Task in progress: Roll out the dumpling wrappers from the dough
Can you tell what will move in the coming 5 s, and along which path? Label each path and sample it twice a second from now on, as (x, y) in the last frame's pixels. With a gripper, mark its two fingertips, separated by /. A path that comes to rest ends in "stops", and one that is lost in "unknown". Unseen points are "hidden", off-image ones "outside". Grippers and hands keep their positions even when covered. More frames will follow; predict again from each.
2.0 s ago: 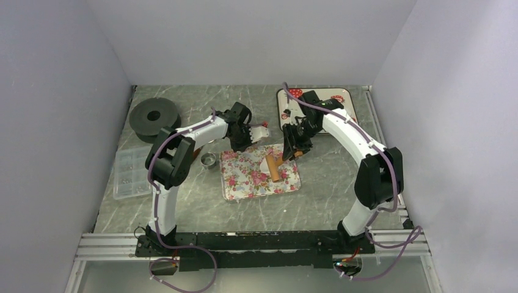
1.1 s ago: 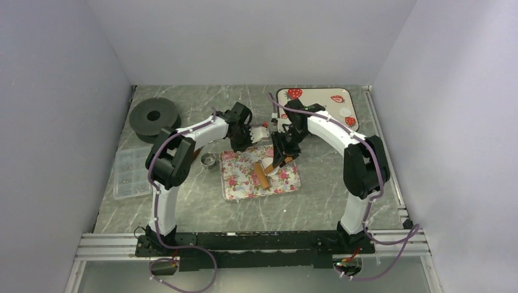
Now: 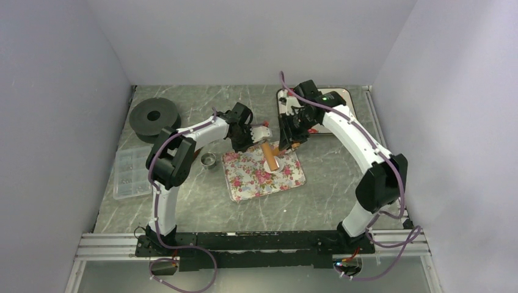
wooden dough roller: (275, 155) hidden hidden (276, 168) (277, 171) (275, 169) (274, 166) (275, 167) (276, 172) stops
robot's right gripper: (280, 149)/(286, 148) (291, 154)/(297, 150) (283, 166)/(284, 158) (282, 175)/(281, 168) (282, 175)/(281, 169) (282, 174)/(281, 167) (284, 176)/(283, 169) (287, 182)/(286, 175) (286, 180)/(285, 173) (284, 175)/(283, 168) (284, 174)/(283, 168)

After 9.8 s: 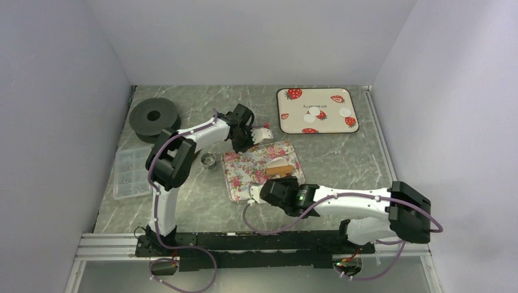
wooden dough roller: (280, 174) (284, 170) (280, 157) (279, 164) (278, 164) (275, 157) (276, 158) (277, 163) (276, 162) (278, 169) (277, 163)
robot's right gripper: (289, 184)/(289, 177) (289, 173)/(289, 165) (285, 164)/(284, 157) (284, 169)/(283, 163) (286, 173)/(285, 166) (284, 173)/(284, 166) (282, 168)/(282, 162) (283, 165)/(282, 159) (285, 173)/(285, 166) (286, 184)/(285, 177) (286, 184)/(285, 177)

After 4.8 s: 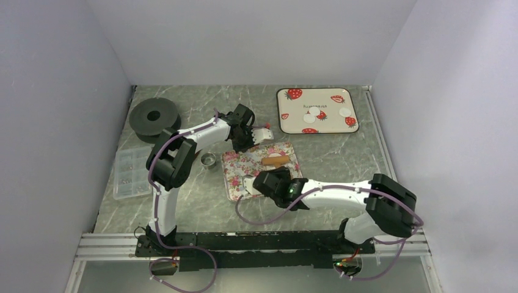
wooden dough roller: (277, 164) (277, 159) (277, 160) (276, 160) (276, 160) (276, 160) (276, 160) (276, 163) (278, 171) (279, 177) (283, 187)
robot's right gripper: (283, 176)/(282, 169) (284, 171)/(283, 164) (287, 182)/(286, 175) (288, 183)/(287, 176) (285, 173)/(283, 166) (286, 174)/(284, 167) (289, 183)/(286, 177) (285, 179)/(284, 172) (283, 174)/(281, 167) (289, 188)/(287, 181) (292, 193)/(290, 186)

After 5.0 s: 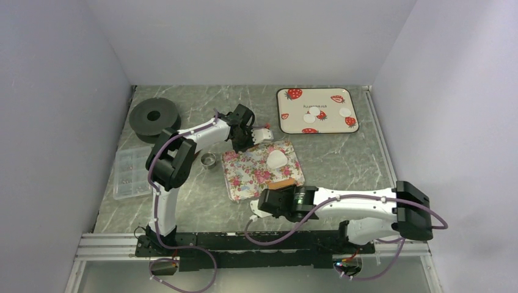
wooden dough roller: (283, 188) (280, 164) (283, 151) (281, 157) (276, 166) (281, 163) (293, 152) (291, 154) (280, 163) (279, 165) (279, 170)
robot's right gripper: (292, 194)/(290, 187) (294, 168)/(298, 161) (291, 146)/(297, 145) (286, 153)/(292, 151) (276, 163)/(282, 162) (278, 168)/(283, 167) (293, 148)/(300, 145) (285, 154)/(291, 150) (279, 172)/(283, 166) (279, 170)/(281, 164) (279, 178)/(280, 172)

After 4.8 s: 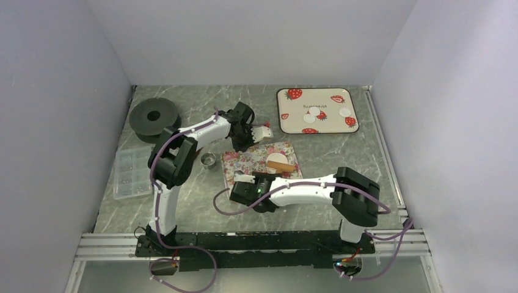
wooden dough roller: (279, 170) (279, 170) (277, 172) (276, 172) (275, 163) (274, 153) (274, 157) (273, 164) (274, 156) (274, 161) (272, 169)
robot's right gripper: (279, 181)/(280, 175) (278, 178)/(280, 171) (279, 171)/(281, 165) (274, 188)/(276, 181) (260, 186)/(262, 179) (274, 161)/(276, 154) (275, 176)/(275, 170) (273, 176)/(273, 170) (276, 168)/(277, 161) (276, 177)/(276, 170) (274, 186)/(273, 178)

